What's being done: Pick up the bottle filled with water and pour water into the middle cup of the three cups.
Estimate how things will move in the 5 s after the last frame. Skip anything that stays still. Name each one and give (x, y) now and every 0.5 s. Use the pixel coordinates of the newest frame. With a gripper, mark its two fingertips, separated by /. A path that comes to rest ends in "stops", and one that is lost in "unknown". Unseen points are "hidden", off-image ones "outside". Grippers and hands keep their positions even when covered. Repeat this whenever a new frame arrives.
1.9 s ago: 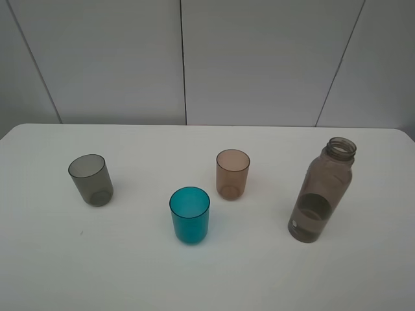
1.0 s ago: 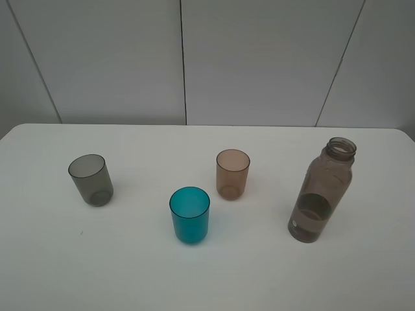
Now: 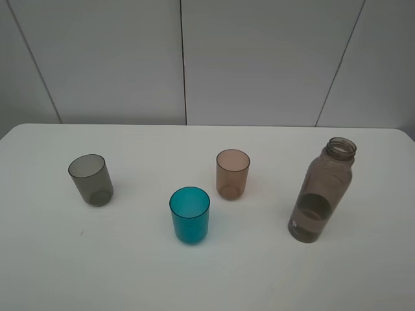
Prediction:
black robot gripper: outside outside (370, 208)/(397, 198) (349, 219)/(374, 204) (327, 227)/(348, 208) (316, 222)/(335, 204) (310, 214)/(331, 198) (307, 202)/(328, 189) (303, 190)/(326, 180) (302, 181)/(326, 173) (299, 181)/(324, 173)

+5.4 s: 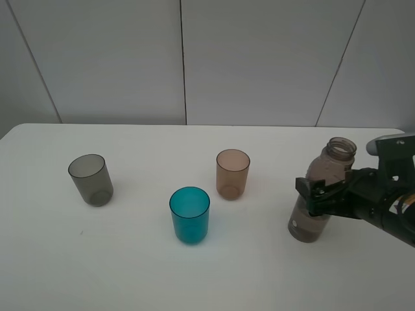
translucent brown bottle: (322, 190) (328, 189) (329, 189) (326, 188) (324, 183) (323, 177) (322, 171) (313, 178) (301, 185) (287, 182) (272, 186)
black robot gripper: (296, 183)/(322, 175) (304, 183)/(320, 177) (304, 183)/(320, 178) (300, 182)/(317, 176) (298, 179)/(314, 172) (295, 176)/(311, 168) (293, 172)/(308, 163) (284, 185)/(300, 172) (273, 198)/(289, 181) (259, 192)/(275, 178) (242, 190)/(259, 177)

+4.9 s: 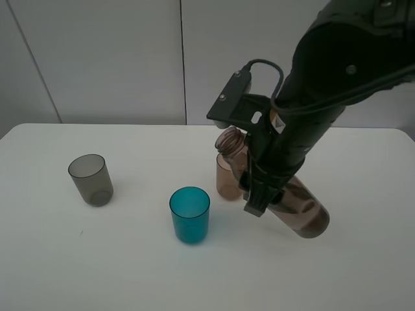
translucent brown bottle: (273, 186) (270, 187) (264, 185) (256, 182) (257, 170) (257, 162) (258, 162) (258, 161) (262, 171) (257, 168) (257, 163)
black robot gripper: (244, 190)/(261, 177) (236, 192)/(252, 176) (231, 194)/(245, 176) (228, 199)/(240, 179) (234, 196)/(243, 173) (238, 195)/(244, 170) (239, 197)/(244, 171) (240, 200)/(244, 172) (247, 212)/(248, 182) (245, 212)/(246, 182) (245, 208)/(246, 178)

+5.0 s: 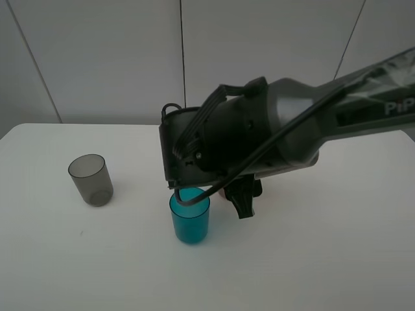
translucent brown bottle: (257, 163) (256, 159) (256, 158) (256, 157) (256, 156) (255, 154) (254, 153) (254, 151) (253, 149) stops
black robot gripper: (245, 208)/(246, 178) (249, 204)/(248, 175) (250, 202)/(249, 174) (251, 202)/(249, 173) (251, 200)/(249, 172) (251, 199)/(249, 171) (252, 198)/(250, 171) (254, 197)/(251, 169) (255, 196)/(252, 168) (257, 195)/(252, 167) (258, 194)/(253, 166)

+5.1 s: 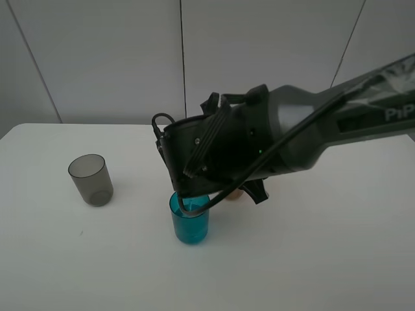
translucent brown bottle: (252, 146) (252, 146) (253, 150) (256, 154) (258, 153) (270, 151) (270, 130) (293, 131) (315, 146) (322, 162) (320, 166)
black robot gripper: (259, 194)/(254, 166) (259, 194)/(254, 166) (258, 197)/(253, 168) (257, 200)/(252, 171) (249, 205)/(248, 171) (236, 188)/(248, 157) (226, 145)/(248, 126) (259, 131)/(279, 122) (289, 142)/(308, 136) (298, 157)/(316, 151) (296, 161)/(314, 155)

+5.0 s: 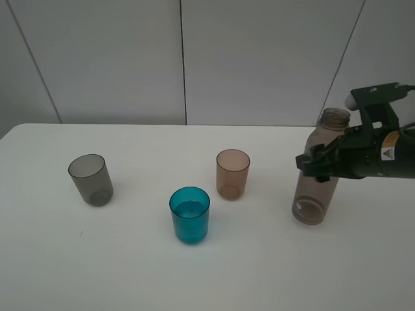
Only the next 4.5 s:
translucent brown bottle: (320, 166) (319, 173) (318, 180) (318, 180) (318, 180) (318, 181) (317, 181) (317, 184) (317, 188) (319, 190)
black robot gripper: (296, 161)/(314, 155) (296, 168)/(314, 162) (295, 174)/(313, 168) (295, 174)/(313, 168) (295, 174)/(313, 168) (294, 175)/(313, 168) (294, 175)/(313, 168) (292, 178)/(315, 168) (293, 179)/(318, 167) (298, 179)/(322, 166)

